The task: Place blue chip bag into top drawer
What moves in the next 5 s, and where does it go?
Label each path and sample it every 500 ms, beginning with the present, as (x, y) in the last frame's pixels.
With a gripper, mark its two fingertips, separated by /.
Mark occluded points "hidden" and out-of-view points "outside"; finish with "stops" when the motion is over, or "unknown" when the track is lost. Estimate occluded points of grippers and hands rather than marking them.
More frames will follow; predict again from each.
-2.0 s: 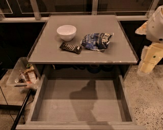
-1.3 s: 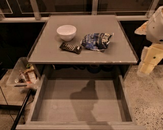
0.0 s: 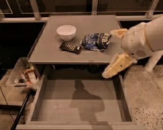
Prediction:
robot gripper with yellowish fingers: (111, 32)/(104, 76) (112, 29)/(104, 73) (110, 27)/(102, 69) (108, 23)/(100, 63) (109, 21)/(100, 58) (111, 21)/(103, 55) (110, 20)/(102, 52) (103, 21)/(97, 52) (100, 25)/(97, 55) (101, 28)/(98, 58) (103, 28)/(99, 58)

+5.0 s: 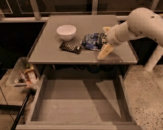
blue chip bag: (97, 41) (96, 42) (95, 44) (95, 43) (95, 43) (100, 43) (109, 37) (111, 43) (114, 48) (112, 59) (103, 69)
robot gripper with yellowish fingers: (103, 28)/(99, 58) (101, 33)/(98, 53) (99, 40)/(98, 46) (99, 40)/(98, 45) (99, 40)/(98, 44) (106, 37)/(105, 42) (117, 29)/(116, 36) (122, 34)/(120, 42) (127, 39)/(125, 48) (124, 50)/(121, 58) (113, 61)/(111, 68)

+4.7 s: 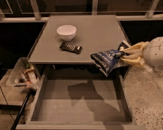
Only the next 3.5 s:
blue chip bag: (111, 60) (99, 74) (91, 86) (86, 93) (86, 94) (86, 96) (86, 96) (86, 98)
robot gripper with yellowish fingers: (123, 51)/(120, 58) (109, 66)/(106, 73) (99, 78)/(97, 84) (93, 86)/(91, 91) (92, 88)/(90, 93) (91, 90)/(90, 94) (91, 90)/(90, 95) (92, 88)/(88, 98)

